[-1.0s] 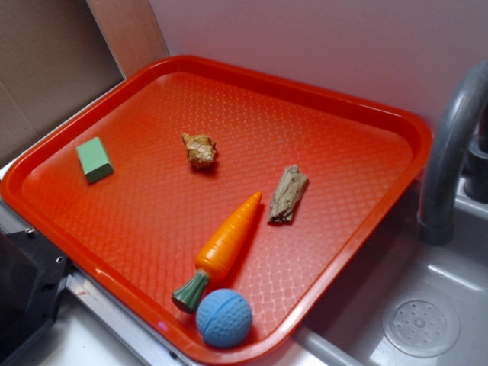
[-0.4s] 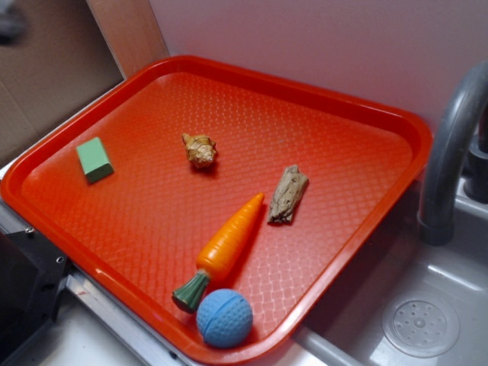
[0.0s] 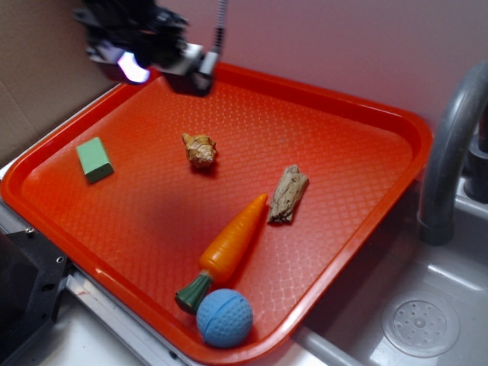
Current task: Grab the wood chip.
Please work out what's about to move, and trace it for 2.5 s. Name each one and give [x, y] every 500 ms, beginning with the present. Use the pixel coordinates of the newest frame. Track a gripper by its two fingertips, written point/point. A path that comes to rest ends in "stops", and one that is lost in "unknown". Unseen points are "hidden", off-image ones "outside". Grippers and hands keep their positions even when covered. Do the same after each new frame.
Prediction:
wood chip: [288, 195] [289, 195] [294, 194] [298, 190] [271, 183] [201, 74]
orange toy carrot: [224, 251] [223, 251] [220, 249] [224, 254] [216, 252] [188, 255]
blue dimpled ball: [224, 318] [224, 318] [224, 318] [224, 318] [224, 318] [253, 308]
robot's right gripper: [160, 76]/[211, 85] [261, 169]/[315, 181] [291, 196]/[346, 218] [307, 196]/[341, 208] [280, 178]/[309, 188] [188, 65]/[213, 65]

